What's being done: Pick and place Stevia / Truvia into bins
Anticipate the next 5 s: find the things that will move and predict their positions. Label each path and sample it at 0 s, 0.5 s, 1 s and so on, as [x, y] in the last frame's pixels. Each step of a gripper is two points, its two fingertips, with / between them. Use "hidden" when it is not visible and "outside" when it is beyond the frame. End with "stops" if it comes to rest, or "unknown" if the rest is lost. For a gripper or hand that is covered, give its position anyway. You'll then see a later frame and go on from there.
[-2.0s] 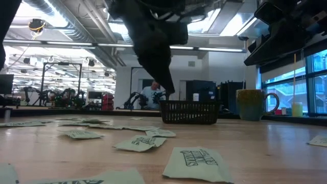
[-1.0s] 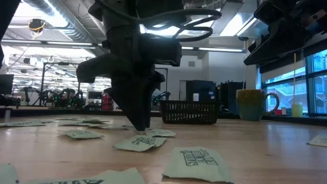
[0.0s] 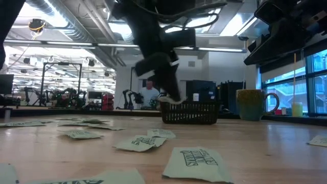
green stevia packet: [172, 100] [188, 93] hidden hidden hidden hidden hidden hidden hidden hidden hidden
green stevia packet: [161, 133] [161, 133] [161, 133] [161, 133] [161, 133] [162, 133] [164, 134] [167, 134] [161, 121] [193, 75] hidden
robot's left gripper: [180, 99]/[180, 99] [193, 91]/[193, 91] [192, 101]/[192, 101] [192, 99]/[193, 100] [190, 85]/[188, 85] [179, 92]/[175, 91] [167, 126]/[162, 128] [163, 144]/[161, 145] [165, 117]/[165, 117] [195, 74]/[195, 74] [190, 86]/[190, 86]

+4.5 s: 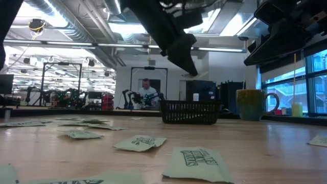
green stevia packet: [320, 141] [320, 141] [320, 141] [320, 141] [320, 141] [319, 141] [286, 124] [219, 91] hidden hidden hidden
robot's left gripper: [196, 74]/[196, 74] [190, 86]/[190, 86] [188, 99]/[188, 99] [187, 98]/[188, 99] [186, 98]/[188, 99] [186, 98]/[187, 99] [173, 79]/[174, 79] [144, 71]/[143, 71] [124, 94]/[122, 95] [119, 109]/[117, 109] [116, 115]/[113, 116]
robot's right gripper: [251, 60]/[246, 63] [252, 61]/[246, 64] [261, 50]/[253, 56] [317, 57]/[298, 64] outside/[314, 122] outside/[323, 150] [309, 133]/[307, 133] [209, 83]/[209, 83] [194, 94]/[194, 94] [196, 107]/[196, 107] [194, 103]/[195, 102]

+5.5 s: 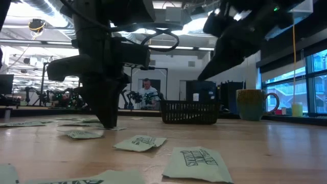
green stevia packet: [106, 127] [108, 125] [154, 101] hidden hidden hidden hidden hidden hidden hidden hidden
green stevia packet: [96, 121] [96, 121] [96, 121] [96, 121] [96, 121] [96, 121] [96, 121] [96, 122] [107, 115] [158, 83] [175, 77]
robot's left gripper: [109, 133]/[106, 135] [112, 125]/[112, 125] [182, 78]/[182, 78] [181, 99]/[181, 99] [180, 99]/[181, 100] [126, 91]/[125, 91] [102, 116]/[101, 117] [96, 129]/[95, 129] [103, 125]/[103, 125] [164, 81]/[164, 81] [187, 80]/[187, 80]
robot's right gripper: [199, 79]/[198, 80] [235, 61]/[232, 63] [249, 66]/[244, 68] [245, 73]/[241, 75] [246, 74]/[242, 75] [248, 78]/[244, 79] stops

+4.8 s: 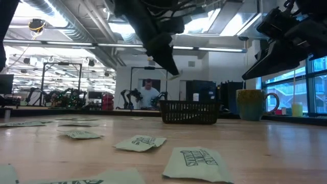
green stevia packet: [136, 119] [136, 119] [136, 119] [136, 119] [136, 119] [136, 119] [136, 119] [136, 119] [136, 119] [136, 118] [140, 111]
robot's left gripper: [178, 76]/[178, 76] [181, 106]/[181, 106] [180, 101]/[180, 102] [156, 92]/[156, 92] [144, 106]/[144, 107] [138, 116]/[138, 117] [136, 120]/[136, 121] [137, 121]/[137, 121] [135, 120]/[136, 121] [135, 121]/[135, 121] [139, 115]/[139, 115]

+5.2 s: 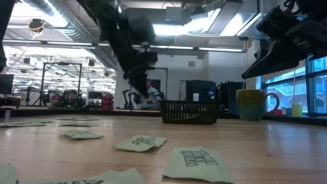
green stevia packet: [147, 98] [172, 82] hidden hidden hidden hidden hidden hidden hidden hidden hidden
green stevia packet: [86, 120] [86, 120] [86, 120] [86, 120] [86, 120] [86, 120] [86, 120] [98, 112] [127, 93] [156, 74] [174, 62]
robot's left gripper: [149, 98]/[149, 98] [172, 82]/[172, 82] [178, 100]/[178, 100] [175, 103]/[174, 104] [165, 96]/[165, 96] [131, 92]/[131, 92] [98, 107]/[98, 109] [90, 121]/[91, 123] [94, 121]/[95, 121] [149, 85]/[149, 85] [187, 70]/[187, 70]

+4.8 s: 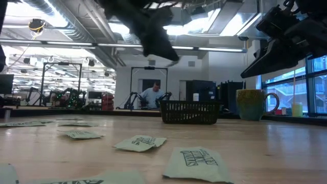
green stevia packet: [69, 119] [69, 119] [69, 119] [69, 119] [69, 119] [69, 119] [69, 119] [69, 118] [70, 118] [113, 98] [148, 82]
robot's left gripper: [178, 61]/[178, 61] [188, 93]/[188, 93] [185, 97]/[186, 98] [158, 72]/[159, 72] [105, 86]/[106, 87] [78, 107]/[81, 109] [77, 114]/[79, 116] [74, 123]/[75, 123] [75, 123]/[76, 123] [97, 113]/[97, 113] [167, 68]/[167, 68]

